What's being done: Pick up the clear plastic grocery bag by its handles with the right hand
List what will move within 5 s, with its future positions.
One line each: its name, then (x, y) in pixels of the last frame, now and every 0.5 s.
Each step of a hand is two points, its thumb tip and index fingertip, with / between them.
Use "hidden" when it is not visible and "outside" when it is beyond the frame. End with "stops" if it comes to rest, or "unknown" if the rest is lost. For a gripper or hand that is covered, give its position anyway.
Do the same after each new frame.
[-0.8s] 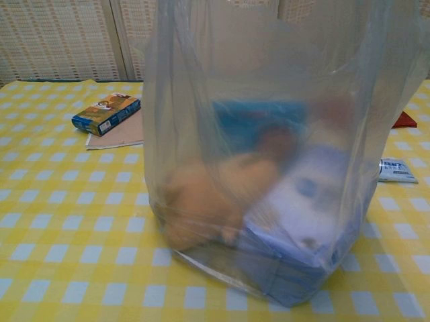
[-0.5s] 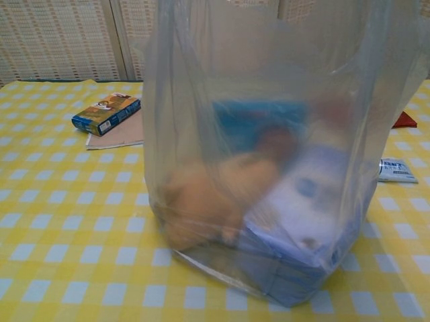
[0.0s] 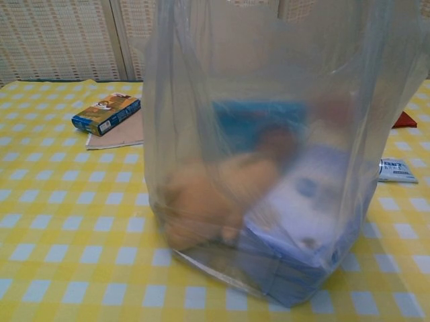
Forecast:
clear plastic grocery bag with items: (270, 142) (270, 142) (270, 142) (270, 142) (270, 143) (268, 145) (264, 148) (260, 151) (258, 152) (255, 152) (248, 148)
black five-fingered robot hand: outside outside outside outside (412, 23)/(314, 0) (364, 31)/(265, 0) (310, 27)/(223, 0) (251, 26)/(182, 0) (207, 20)/(151, 0) (178, 9)/(127, 0) (163, 0)/(111, 0)

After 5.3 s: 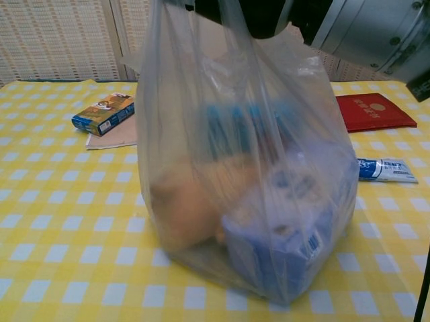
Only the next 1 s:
clear plastic grocery bag with items: (244, 145) (238, 134) (239, 127)

